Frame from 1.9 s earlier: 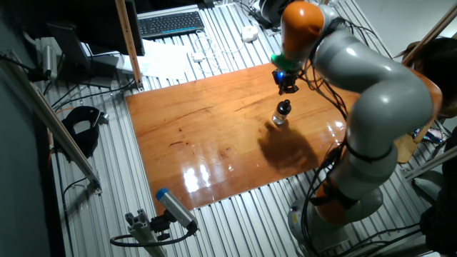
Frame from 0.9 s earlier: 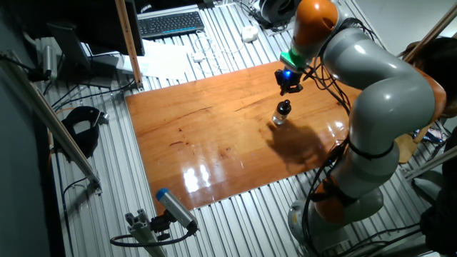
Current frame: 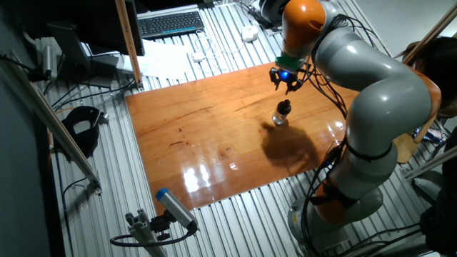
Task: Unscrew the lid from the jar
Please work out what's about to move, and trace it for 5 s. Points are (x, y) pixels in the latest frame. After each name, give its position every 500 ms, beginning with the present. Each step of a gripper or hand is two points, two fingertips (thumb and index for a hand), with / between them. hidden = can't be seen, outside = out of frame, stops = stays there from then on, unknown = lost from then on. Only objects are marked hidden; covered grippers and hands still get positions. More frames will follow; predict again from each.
gripper: (277, 88)/(285, 92) (276, 86)/(291, 93) (275, 85)/(294, 93) (275, 85)/(294, 93) (275, 86)/(293, 94) (274, 89)/(292, 97) (274, 89)/(292, 97) (274, 89)/(292, 97) (274, 91)/(293, 99) (274, 93)/(292, 101) (276, 95)/(293, 103)

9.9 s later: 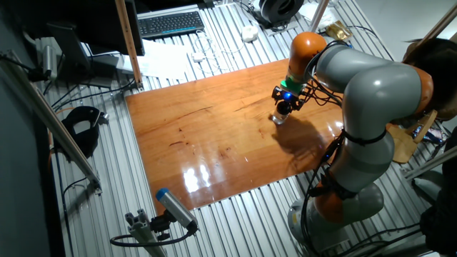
human hand: outside outside outside (329, 117)/(323, 122) (300, 114)/(296, 121) (277, 112)/(275, 120) stops

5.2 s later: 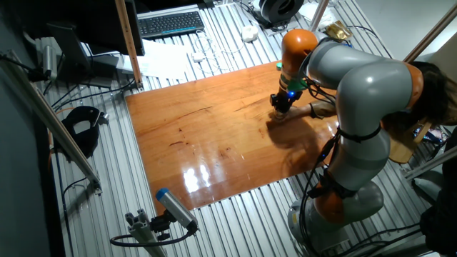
gripper: (275, 107)/(288, 104) (275, 107)/(288, 104) (274, 106)/(290, 102) (273, 102)/(291, 99) (275, 97)/(294, 97) (275, 95)/(294, 98) (275, 94)/(294, 100) (275, 94)/(292, 102) (276, 94)/(292, 104) (277, 95)/(291, 107) (278, 96)/(289, 109)

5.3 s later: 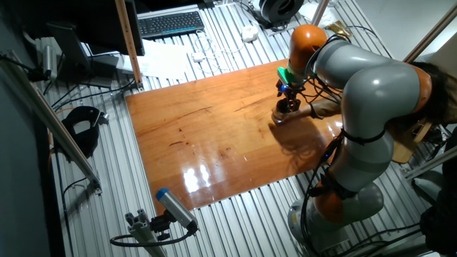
gripper: (279, 96)/(287, 110) (280, 99)/(284, 111) (280, 100)/(284, 111) (279, 100)/(285, 110) (278, 100)/(286, 110) (277, 101)/(286, 110) (276, 102)/(287, 109) stops

